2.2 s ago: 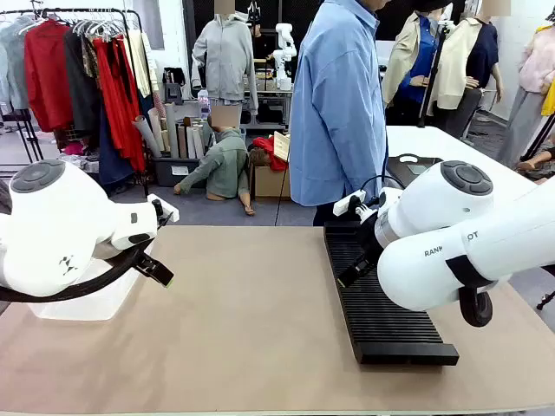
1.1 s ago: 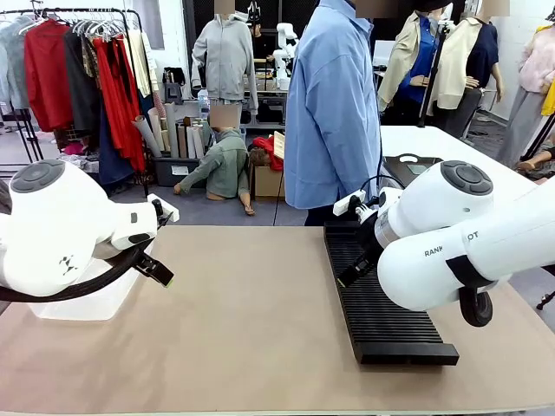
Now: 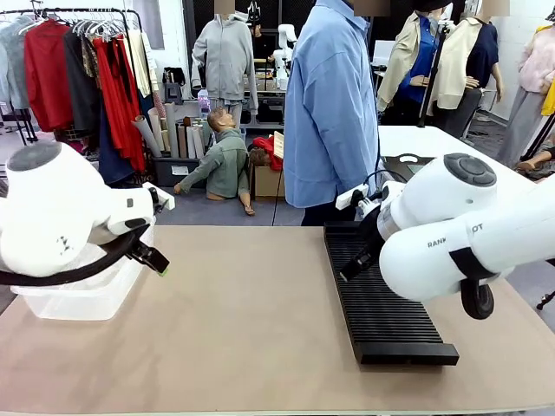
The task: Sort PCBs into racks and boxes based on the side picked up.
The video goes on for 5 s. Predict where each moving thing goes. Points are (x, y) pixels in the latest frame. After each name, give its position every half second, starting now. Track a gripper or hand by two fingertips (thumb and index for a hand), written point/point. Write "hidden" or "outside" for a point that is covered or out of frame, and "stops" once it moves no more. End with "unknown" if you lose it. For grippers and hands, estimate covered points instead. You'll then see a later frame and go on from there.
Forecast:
black tray with handles: (425, 172) (425, 172) (425, 172) (399, 162) (352, 171) (297, 183) (257, 194) (258, 197) (257, 201) stops
green circuit board: hidden hidden hidden hidden (334, 177) (271, 187) (230, 195) (237, 191) (236, 190) (244, 191) (247, 193)
green circuit board: (422, 169) hidden hidden hidden (364, 168) (317, 183) (280, 195) (282, 199) (282, 203) stops
hand on the left: outside outside (447, 185)/(442, 193) outside (309, 176)/(302, 182) (251, 179)/(238, 186) (236, 181)/(210, 189) (242, 186)/(221, 185) (235, 184)/(236, 180) (242, 181)/(250, 177) (250, 183)/(255, 180)
hand on the right: outside outside outside (393, 143)/(388, 148) (375, 154)/(376, 162) (336, 167)/(347, 177) (303, 177)/(313, 188) (306, 181)/(316, 194) (305, 184)/(315, 197) (301, 184)/(312, 195) (300, 184)/(310, 195)
robot's left gripper: (164, 272)/(136, 256) (159, 250)/(132, 237) (148, 230)/(121, 227) (140, 195)/(122, 211) (110, 195)/(103, 220) (89, 196)/(83, 222) (84, 185)/(79, 212) stops
robot's right gripper: (371, 255)/(344, 274) (370, 234)/(340, 244) (376, 225)/(345, 219) (397, 210)/(378, 186) (424, 210)/(417, 180) (443, 212)/(449, 181) (446, 218)/(453, 185) stops

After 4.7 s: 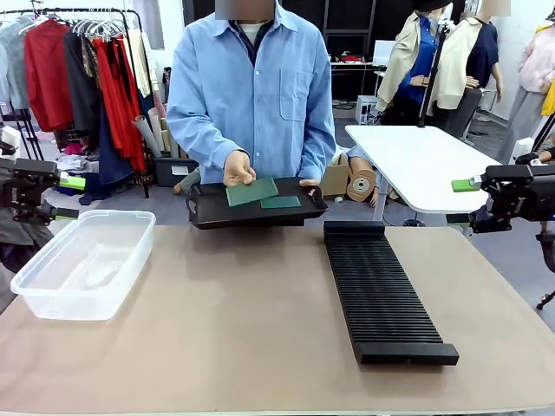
green circuit board: (251, 192) (245, 194) (246, 199) (249, 203) (252, 203) (255, 202) (259, 201) (263, 200) (268, 200) stops
hand on the left: (251, 181)/(255, 177) (249, 185)/(256, 182) (250, 188)/(257, 186) (253, 191)/(260, 190) (255, 191)/(262, 190) (258, 190)/(264, 188) (261, 189)/(266, 187) (264, 188)/(269, 186) (267, 188)/(273, 188) stops
hand on the right: (300, 183)/(310, 193) (300, 185)/(310, 196) (301, 189)/(312, 201) stops
robot's right gripper: (446, 219)/(452, 187) (446, 219)/(452, 187) (446, 219)/(452, 187) (446, 219)/(452, 187) (446, 219)/(452, 187) (432, 217)/(438, 184) (412, 213)/(417, 181) (388, 207)/(392, 177) (362, 213)/(365, 185) (339, 212)/(343, 187) (321, 210)/(325, 187)

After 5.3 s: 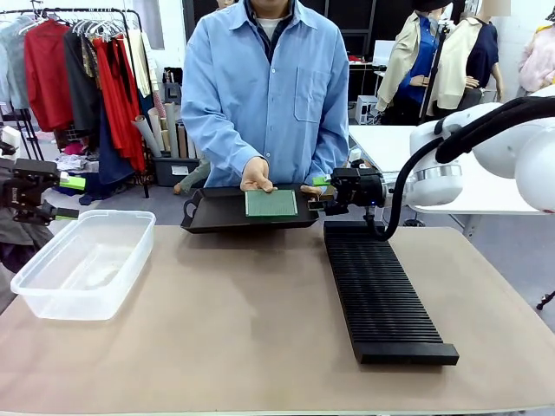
hand on the left: (269, 190)/(276, 189) (271, 191)/(277, 189) (272, 191)/(272, 191) (272, 192)/(267, 193) (272, 193)/(266, 194) (272, 193)/(265, 194) (273, 193)/(265, 194) (263, 192)/(256, 195) (214, 192)/(210, 199) (184, 204)/(176, 203) (183, 203)/(175, 201)
robot's right gripper: (309, 206)/(313, 183) (292, 205)/(295, 181) (287, 205)/(289, 182) (283, 202)/(284, 187) (280, 201)/(280, 199) stops

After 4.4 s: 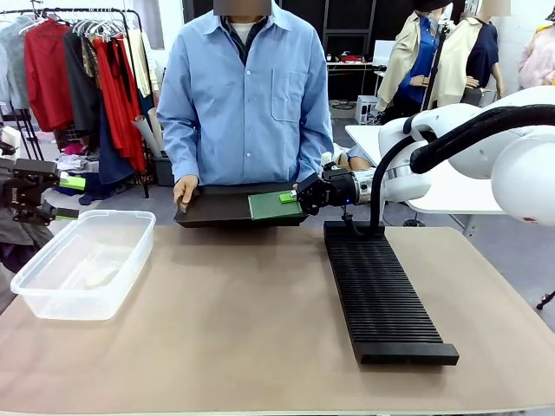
green circuit board: (275, 205) (275, 205) (275, 205) (297, 197) (320, 189) (347, 197) (363, 210) (370, 214) (372, 217) (372, 229) (370, 234)
hand on the left: (184, 205)/(176, 203) (183, 204)/(175, 202) (182, 203)/(174, 200) (184, 202)/(175, 198) (186, 200)/(177, 196) (190, 197)/(183, 198) (195, 194)/(188, 197) (194, 194)/(187, 196) (190, 196)/(183, 196) (186, 198)/(178, 198) (186, 199)/(178, 198)
hand on the right: (293, 186)/(303, 202) (293, 187)/(303, 202) (293, 188)/(303, 202) (296, 189)/(305, 204) (299, 190)/(308, 206) (302, 191)/(311, 206) (306, 190)/(315, 205) (304, 190)/(313, 205) (300, 190)/(309, 205) (295, 190)/(305, 204) (294, 189)/(304, 204)
robot's right gripper: (280, 201)/(280, 200) (280, 201)/(280, 200) (280, 201)/(280, 200) (283, 199)/(284, 198) (319, 185)/(319, 184) (354, 194)/(355, 194) (372, 209)/(373, 209) (376, 209)/(377, 209) (380, 213)/(380, 213) (378, 225)/(378, 225) (376, 230)/(377, 230)

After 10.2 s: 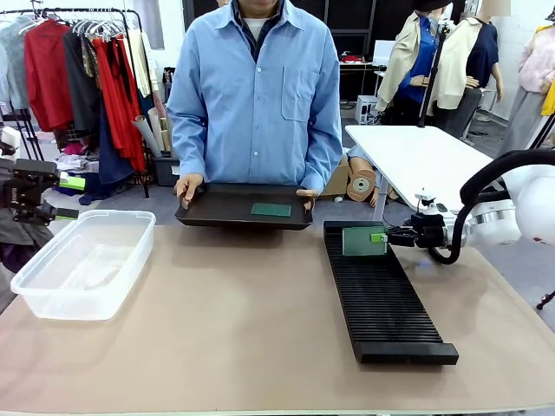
hand on the right: (297, 192)/(307, 207) (297, 192)/(307, 206) (297, 179)/(308, 181) (286, 187)/(301, 191) (275, 194)/(294, 201) (267, 199)/(288, 208) (271, 197)/(291, 206) (275, 197)/(292, 203) (277, 199)/(290, 202) stops

